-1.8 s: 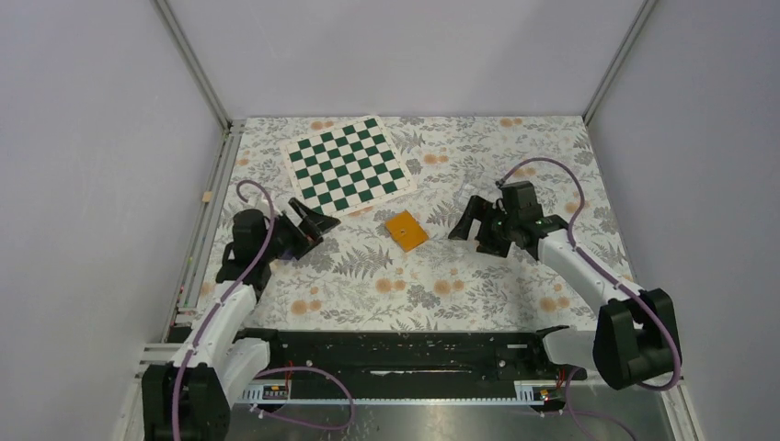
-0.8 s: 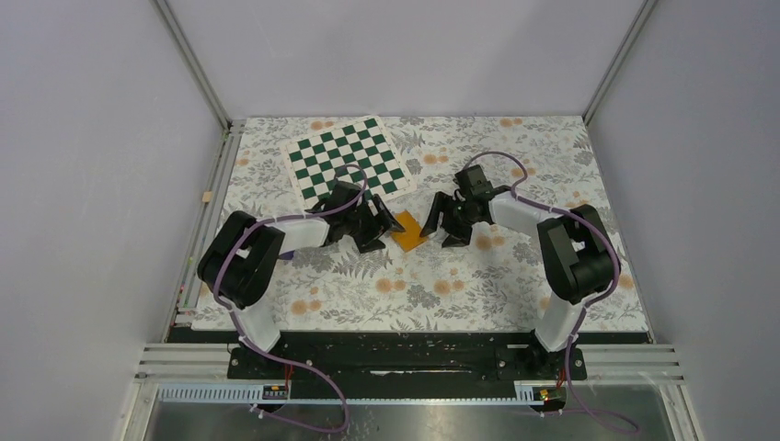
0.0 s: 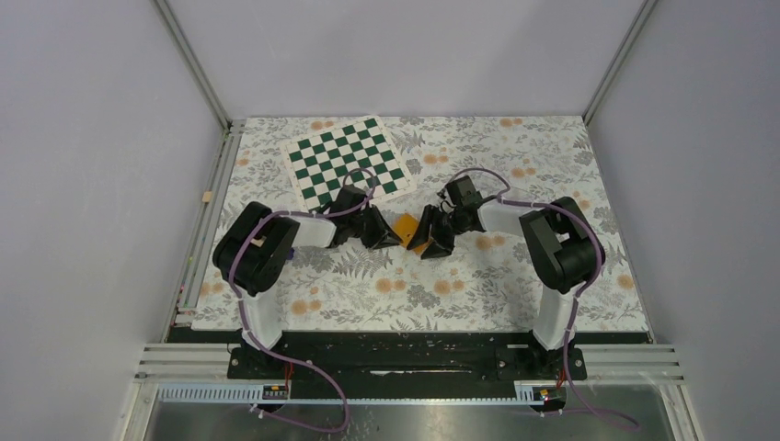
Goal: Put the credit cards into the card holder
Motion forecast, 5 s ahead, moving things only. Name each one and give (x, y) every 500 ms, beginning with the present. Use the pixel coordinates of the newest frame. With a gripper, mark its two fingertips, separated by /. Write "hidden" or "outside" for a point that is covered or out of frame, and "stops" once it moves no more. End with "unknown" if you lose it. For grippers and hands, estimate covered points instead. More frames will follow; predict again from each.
orange card holder: (411, 235) (408, 247) (405, 259) (405, 258) (402, 258) (406, 260) (408, 265) stops
robot's left gripper: (400, 242)/(401, 241) (389, 254)/(389, 254) (390, 263)/(390, 263) (393, 256)/(393, 256) (388, 258)/(390, 257) (380, 264)/(396, 256) (398, 258)/(408, 256) (404, 258)/(417, 259) (399, 262)/(411, 264) (402, 263)/(406, 264) (363, 265)/(367, 265)
robot's right gripper: (408, 248)/(421, 256) (419, 250)/(438, 258) (412, 250)/(432, 258) (406, 251)/(421, 260) (409, 258)/(409, 258) (413, 257)/(413, 257) (419, 265)/(419, 265) stops

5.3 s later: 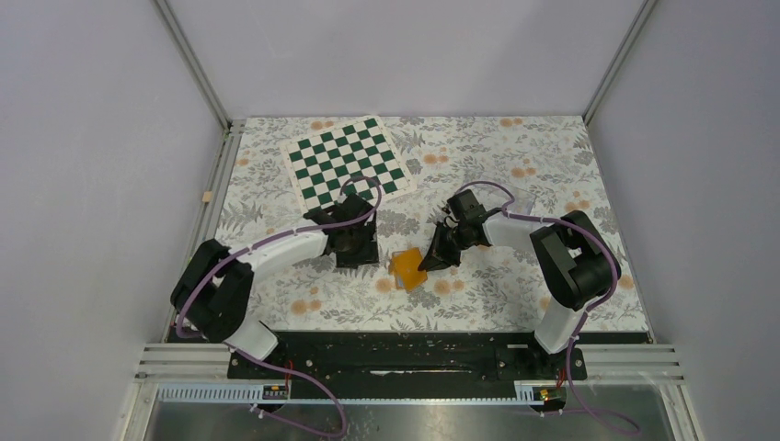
orange card holder: (409, 269) (409, 269) (409, 269) (409, 269) (409, 269) (407, 269) (398, 270) (389, 270) (391, 274) (419, 275) (414, 275)
robot's left gripper: (359, 266)/(377, 264) (385, 262)/(410, 261) (380, 265)/(392, 265) (378, 266)/(381, 266) (382, 265)/(390, 264) (383, 270)/(389, 270) (376, 273)/(377, 273) (380, 244)/(381, 244) (378, 256)/(379, 256) (396, 261)/(397, 261) (404, 266)/(404, 267)
robot's right gripper: (421, 269)/(421, 269) (421, 269)/(421, 269) (420, 270)/(420, 270) (420, 270)/(420, 270) (420, 270)/(420, 270) (419, 270)/(419, 270) (410, 265)/(424, 273) (405, 254)/(427, 264) (412, 258)/(431, 256) (421, 258)/(432, 243) (434, 271)/(438, 242)

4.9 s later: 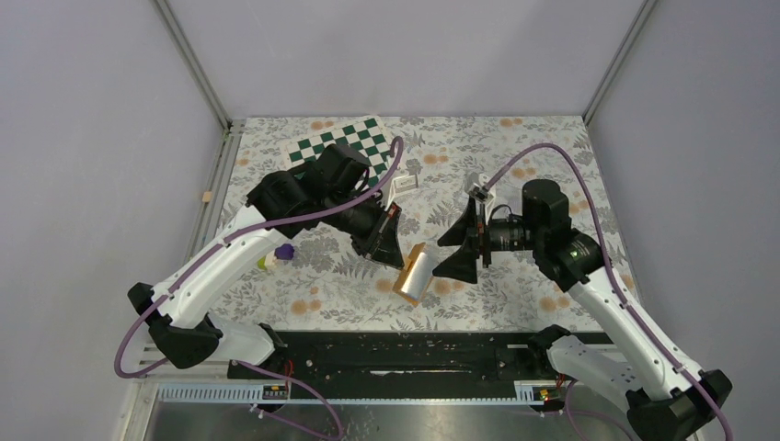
orange card holder: (414, 274) (414, 281) (416, 289) (399, 267) (389, 251) (389, 253) (392, 256) (396, 248) (394, 247) (413, 246) (415, 255)
robot's left gripper: (403, 264)/(404, 265) (405, 273)/(406, 273) (404, 272)/(404, 273) (388, 254)/(389, 255) (365, 234)/(365, 236) (374, 232)/(374, 233) (383, 222)/(383, 223) (386, 220)/(387, 221) (385, 220)/(389, 226) (353, 212)/(381, 227) (367, 240)/(385, 243)
robot's right gripper: (433, 270)/(437, 242) (435, 273)/(438, 238) (426, 265)/(426, 227) (414, 254)/(411, 220) (409, 245)/(407, 209) (402, 253)/(397, 217) (395, 262)/(397, 225) (387, 254)/(399, 225) (395, 228)/(395, 228) (418, 232)/(418, 232) (420, 243)/(420, 243)

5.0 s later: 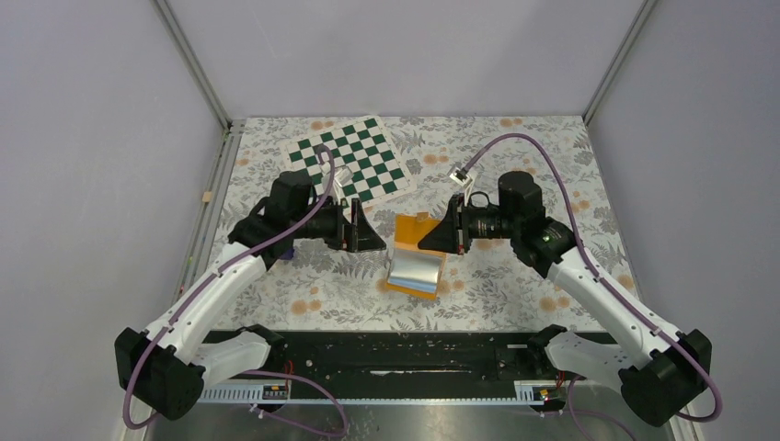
orange card holder: (416, 256) (414, 256) (413, 255) (411, 254) (408, 251) (407, 249) (409, 242) (409, 237) stops
robot's left gripper: (369, 241)/(386, 244) (378, 250)/(391, 254) (375, 253)/(388, 256) (385, 247)/(396, 252) (395, 244)/(404, 248) (404, 247)/(405, 247) (405, 236)/(406, 236) (406, 240)/(407, 240) (404, 253)/(411, 256) (406, 256)/(407, 256) (401, 251)/(401, 252)
robot's right gripper: (419, 243)/(419, 243) (416, 244)/(416, 244) (416, 244)/(416, 244) (415, 243)/(415, 243) (410, 239)/(410, 239) (408, 233)/(413, 230) (426, 236)/(434, 229) (415, 222)/(416, 222) (415, 216)/(415, 216) (416, 218)/(416, 218) (418, 224)/(418, 224)

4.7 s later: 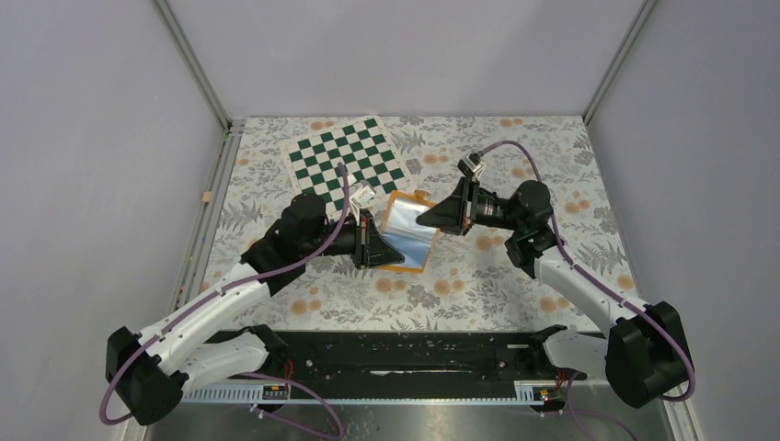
orange card holder: (408, 231) (408, 232) (409, 233) (409, 224) (410, 222) (411, 228) (413, 235) (417, 242) (429, 255) (440, 267) (441, 273)
robot's left gripper: (403, 254)/(404, 254) (400, 252)/(401, 253) (399, 248)/(400, 249) (399, 237)/(400, 238) (395, 236)/(396, 237) (407, 254)/(407, 254) (408, 262)/(408, 262) (403, 256)/(414, 260) (368, 227)/(395, 233) (379, 215)/(403, 222) (379, 213)/(401, 221)
robot's right gripper: (417, 220)/(417, 220) (419, 227)/(419, 227) (418, 231)/(418, 231) (417, 239)/(417, 241) (416, 250)/(419, 254) (416, 249)/(424, 248) (417, 237)/(421, 236) (415, 233)/(415, 233) (435, 252)/(435, 252) (444, 261)/(444, 261) (444, 261)/(453, 277)

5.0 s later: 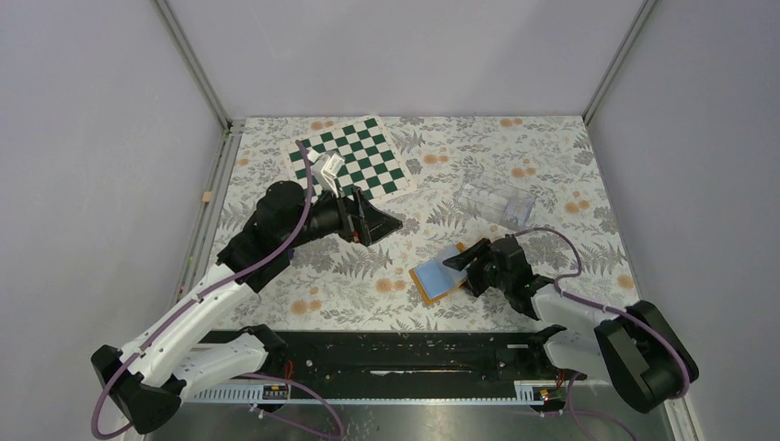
robot's left gripper: (379, 213)/(401, 221) (378, 217)/(401, 221) (383, 232)/(407, 233) (384, 246)/(407, 243) (385, 244)/(407, 241) (385, 245)/(406, 242) (387, 238)/(409, 235) (384, 234)/(407, 229) (390, 212)/(414, 203) (425, 183)/(449, 174) (444, 186)/(463, 178)
robot's right gripper: (444, 261)/(454, 278) (469, 266)/(479, 289) (449, 235)/(459, 239) (446, 253)/(446, 253) (445, 257)/(445, 257) (450, 267)/(450, 267) (441, 241)/(441, 241) (450, 254)/(450, 254) (459, 248)/(467, 248) (493, 210)/(524, 223) (517, 209)/(540, 223)

